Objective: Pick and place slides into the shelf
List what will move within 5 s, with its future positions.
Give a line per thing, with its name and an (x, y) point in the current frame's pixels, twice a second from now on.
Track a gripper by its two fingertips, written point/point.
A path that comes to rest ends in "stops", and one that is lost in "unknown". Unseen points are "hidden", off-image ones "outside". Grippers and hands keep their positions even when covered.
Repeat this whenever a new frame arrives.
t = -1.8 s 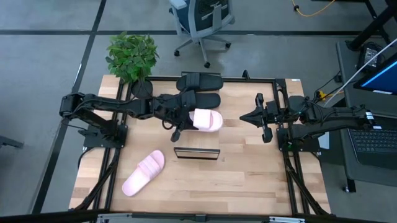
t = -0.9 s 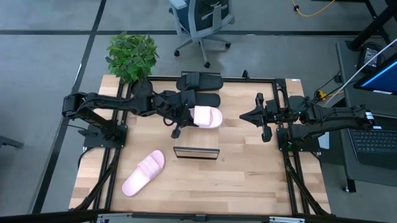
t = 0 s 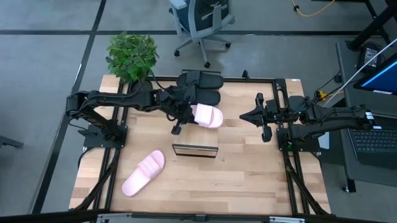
robot's left gripper: (199, 122)/(199, 122) (201, 116)/(201, 119) (202, 114)/(202, 116) (202, 111)/(202, 116) (201, 110)/(200, 115) (198, 110)/(197, 115) (192, 110)/(191, 116) (179, 108)/(178, 114) (168, 121)/(168, 126) (164, 123)/(164, 129) (157, 133)/(157, 138)

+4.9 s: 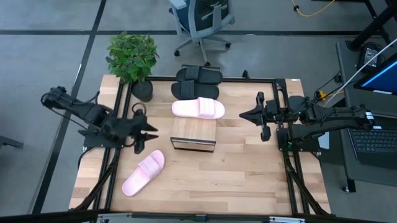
robot's left gripper: (158, 129)/(158, 135) (150, 147)/(150, 150) (146, 157)/(146, 157) (149, 150)/(149, 150) (146, 162)/(146, 162) (139, 191)/(139, 191) (140, 180)/(140, 180) (142, 169)/(142, 169) (141, 166)/(142, 169) (139, 161)/(141, 166) (141, 156)/(143, 161)
robot's right gripper: (240, 116)/(240, 116) (240, 113)/(240, 112) (240, 111)/(240, 111) (237, 113)/(237, 113) (228, 123)/(228, 123) (232, 140)/(232, 140) (230, 149)/(230, 149) stops

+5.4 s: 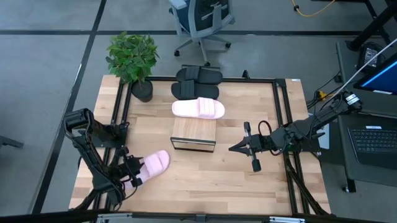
pink slide sandal: (145, 170) (146, 169) (147, 168) (148, 167) (148, 168) (149, 168) (151, 169) (155, 170) (163, 165) (170, 153) (176, 139)
robot's left gripper: (143, 157)/(145, 161) (145, 159)/(145, 159) (144, 158)/(146, 161) (147, 153)/(148, 157) (150, 156)/(151, 160) (153, 158)/(153, 159) (153, 160)/(153, 160) (156, 161)/(156, 161) (161, 156)/(161, 156) (170, 143)/(170, 143) (172, 124)/(172, 124)

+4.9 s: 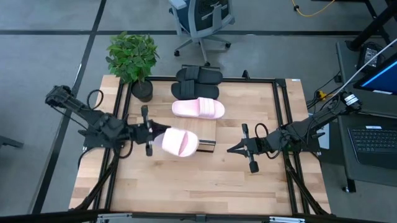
pink slide sandal: (176, 141) (179, 130) (185, 125) (191, 123) (192, 120) (194, 122) (195, 125) stops
robot's left gripper: (171, 128)/(171, 128) (178, 113)/(178, 113) (184, 111)/(184, 111) (191, 109)/(191, 109) (192, 108)/(192, 108) (196, 111)/(196, 111) (197, 113)/(197, 113) (198, 113)/(198, 113) (198, 114)/(198, 114) (199, 116)/(199, 118) (200, 115)/(200, 118)
robot's right gripper: (227, 152)/(227, 152) (224, 142)/(224, 141) (225, 124)/(225, 124) (228, 122)/(228, 122) (228, 115)/(228, 115) stops

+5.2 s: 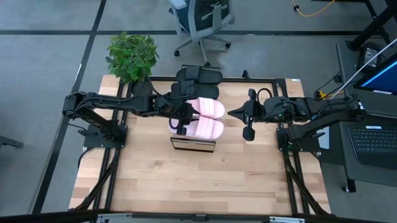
robot's left gripper: (200, 114)/(199, 119) (194, 114)/(193, 119) (177, 101)/(178, 105) (172, 108)/(172, 113) (156, 106)/(156, 110) (157, 112)/(158, 115) (160, 120)/(160, 123) stops
robot's right gripper: (228, 114)/(228, 113) (228, 114)/(228, 114) (228, 114)/(228, 113) (224, 126)/(224, 126) (218, 126)/(218, 125) (217, 125)/(217, 124) (214, 129)/(214, 128) (213, 139)/(212, 138) (247, 140)/(247, 140) (251, 141)/(251, 140) (249, 134)/(249, 134)

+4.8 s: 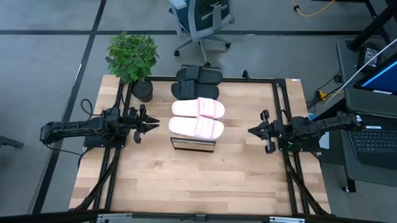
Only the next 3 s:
robot's right gripper: (248, 131)/(248, 130) (252, 135)/(252, 135) (252, 139)/(251, 138) stops

